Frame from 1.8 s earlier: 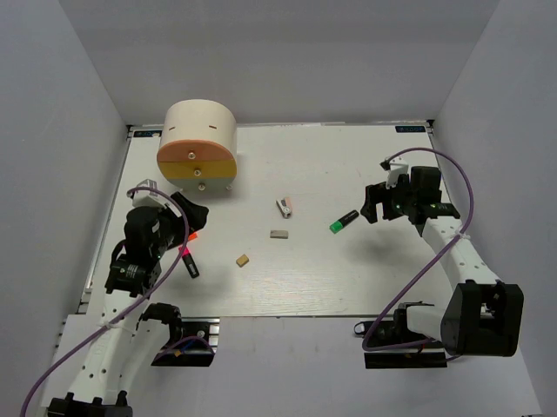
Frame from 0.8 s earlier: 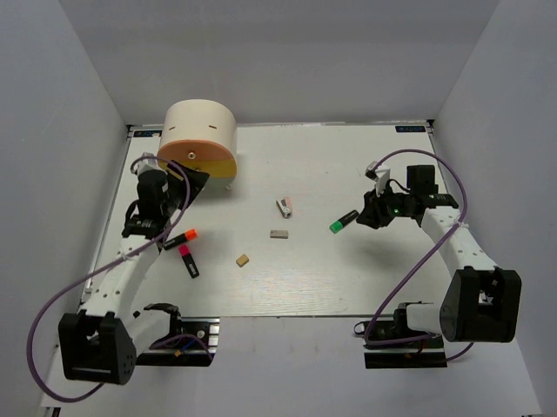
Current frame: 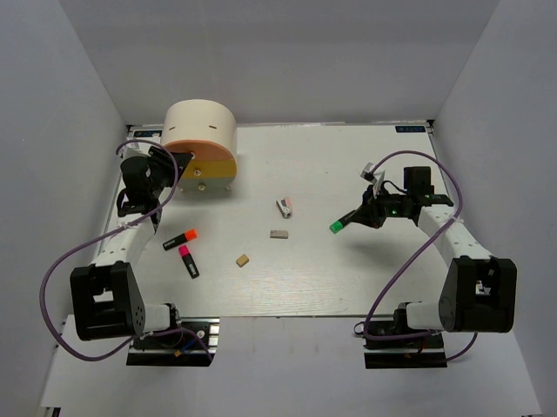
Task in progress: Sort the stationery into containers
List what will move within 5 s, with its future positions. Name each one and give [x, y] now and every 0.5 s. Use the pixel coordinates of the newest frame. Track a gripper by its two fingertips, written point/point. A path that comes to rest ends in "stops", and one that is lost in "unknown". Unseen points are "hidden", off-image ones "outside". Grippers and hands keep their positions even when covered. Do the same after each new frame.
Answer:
pink and white mini stapler: [285, 207] [285, 207] [285, 207] [285, 207] [285, 207] [285, 207] [285, 207] [285, 207] [285, 207] [271, 181] [230, 157]
orange half-round drawer: [195, 151] [195, 151] [195, 151] [195, 155] [195, 162] stops
robot's left gripper: [186, 161]/[190, 154] [190, 160]/[194, 153] [190, 157]/[193, 151] [191, 159]/[193, 155] [189, 181]/[195, 171] [187, 196]/[198, 179] [184, 236]/[198, 217] [182, 250]/[197, 230] [183, 254]/[197, 233] [185, 252]/[199, 232] [187, 247]/[200, 227]
robot's right gripper: [350, 218]/[350, 217] [350, 219]/[350, 218] [350, 219]/[350, 218] [348, 221]/[352, 216] [344, 228]/[355, 211] [334, 223]/[346, 205] [300, 209]/[311, 196] [279, 211]/[298, 201] [281, 209]/[290, 204] [274, 188]/[280, 181] [222, 150]/[225, 140]

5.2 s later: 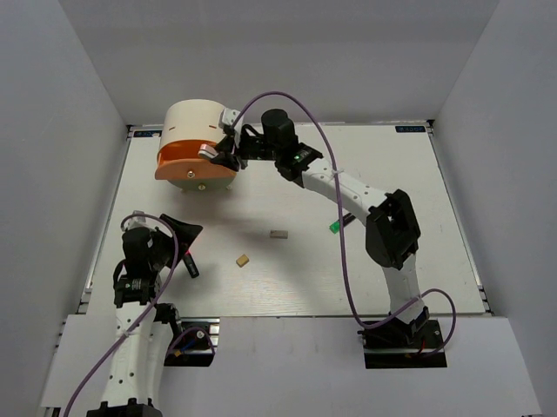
pink and white mini stapler: [210, 153] [201, 144] [197, 137] hidden [196, 162] hidden hidden hidden hidden hidden hidden
orange half-round drawer: [194, 163] [194, 163] [194, 163] [194, 163] [194, 163] [194, 162] [195, 159] [195, 153] [196, 148] stops
robot's left gripper: [187, 246]/[200, 227] [187, 247]/[200, 228] [187, 246]/[200, 227] [188, 239]/[200, 221] [192, 201]/[198, 194] [191, 182]/[200, 174] [190, 172]/[199, 164] [190, 166]/[199, 157] [192, 159]/[200, 150] [195, 176]/[202, 170] [197, 177]/[203, 171]
robot's right gripper: [210, 159]/[213, 149] [201, 151]/[204, 141] [194, 150]/[199, 136] [194, 153]/[200, 136] [239, 133]/[245, 122] [301, 180]/[303, 177] [310, 186]/[312, 184] [315, 188]/[317, 185] [317, 188]/[319, 186] stops

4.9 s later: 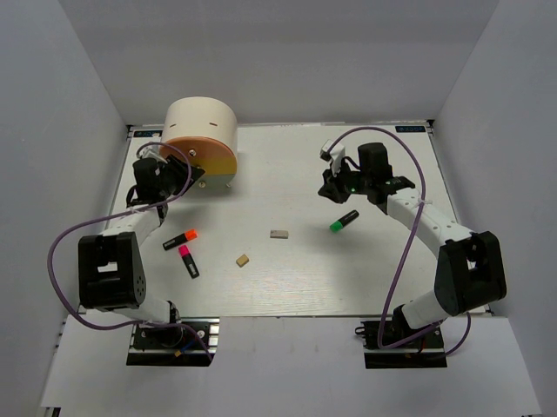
grey rectangular eraser: [279, 234] [279, 234] [279, 234] [279, 234] [279, 234] hidden [277, 237] [221, 158] hidden hidden hidden
robot's left gripper: [197, 177]/[203, 170] [196, 173]/[203, 167] [198, 170]/[202, 167] [196, 187]/[203, 181] [187, 200]/[202, 188] [186, 237]/[202, 221] [197, 247]/[212, 233] [201, 253]/[215, 238] [203, 255]/[216, 240] [204, 255]/[217, 241] [208, 256]/[220, 242]
robot's right gripper: [319, 192]/[321, 190] [319, 192]/[321, 190] [318, 193]/[321, 189] [308, 215]/[314, 197] [287, 247]/[286, 228] [280, 245]/[281, 228] [277, 242]/[277, 237] [219, 155]/[219, 148] [198, 162]/[199, 156] [203, 163]/[205, 157] [213, 169]/[215, 159]

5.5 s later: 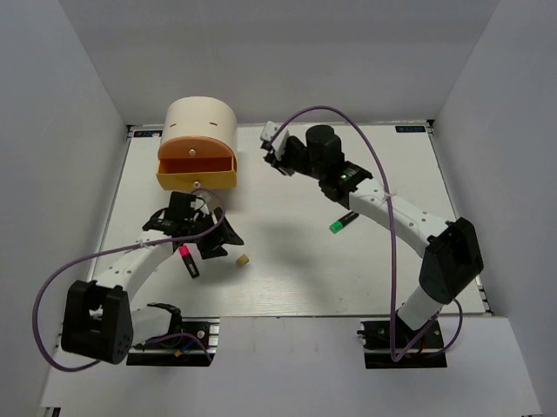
small tan eraser: [243, 260] [243, 260] [243, 260] [250, 245] [257, 216] hidden hidden hidden hidden hidden hidden
robot's left gripper: [228, 252]/[243, 243] [235, 260]/[255, 258] [233, 256]/[250, 257] [241, 259]/[247, 261] [256, 205]/[263, 204] [223, 158]/[229, 154] [207, 157]/[212, 152] [208, 157]/[213, 152] [207, 158]/[214, 151] [206, 172]/[209, 170] [193, 203]/[203, 195]
robot's right gripper: [265, 157]/[269, 148] [310, 186]/[318, 175] [318, 189]/[327, 178] [319, 189]/[327, 178] [321, 189]/[321, 189] [324, 194]/[324, 194] [326, 195]/[326, 195] [327, 195]/[327, 195] [326, 196]/[326, 196] [323, 200]/[330, 192] [325, 201]/[332, 192]

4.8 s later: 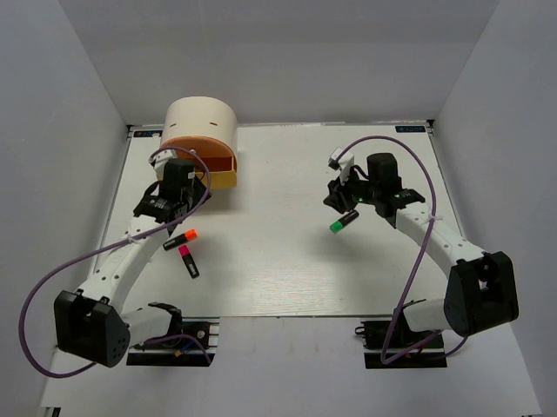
robot's left gripper: [196, 196]/[205, 190] [192, 197]/[202, 189] [191, 188]/[201, 181] [194, 180]/[203, 173] [195, 178]/[203, 170] [194, 200]/[200, 193] [197, 199]/[201, 190] [198, 187]/[200, 180] [200, 187]/[201, 181] stops
robot's right gripper: [324, 201]/[330, 192] [327, 203]/[334, 195] [329, 204]/[335, 196] [330, 205]/[336, 197] [329, 206]/[336, 198] [329, 206]/[336, 198] [330, 207]/[336, 199] [331, 207]/[337, 199] [331, 209]/[338, 201] stops

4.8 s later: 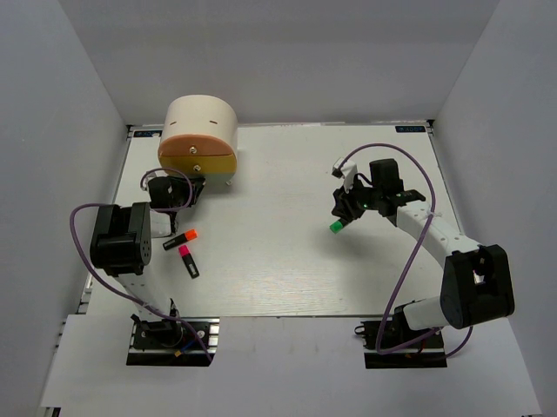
green-capped black highlighter: [344, 222] [344, 222] [344, 222] [344, 222] [344, 222] [344, 221] [338, 216] [294, 188] [221, 171] [201, 173] [207, 178]
robot's left gripper: [201, 184]/[202, 179] [202, 189]/[203, 185] [201, 203]/[203, 194] [198, 203]/[205, 184] [189, 216]/[203, 197] [184, 236]/[199, 216] [183, 245]/[198, 223] [187, 258]/[200, 234] [186, 260]/[199, 236] [187, 267]/[199, 243] [187, 270]/[199, 245]
robot's right gripper: [332, 212]/[339, 204] [332, 212]/[339, 204] [331, 213]/[339, 203] [336, 237]/[336, 219] [344, 237]/[337, 220] [348, 229]/[340, 214] [347, 223]/[344, 217] [290, 188]/[288, 180] [221, 177]/[221, 169] [203, 178]/[205, 170] [209, 180]/[210, 173]

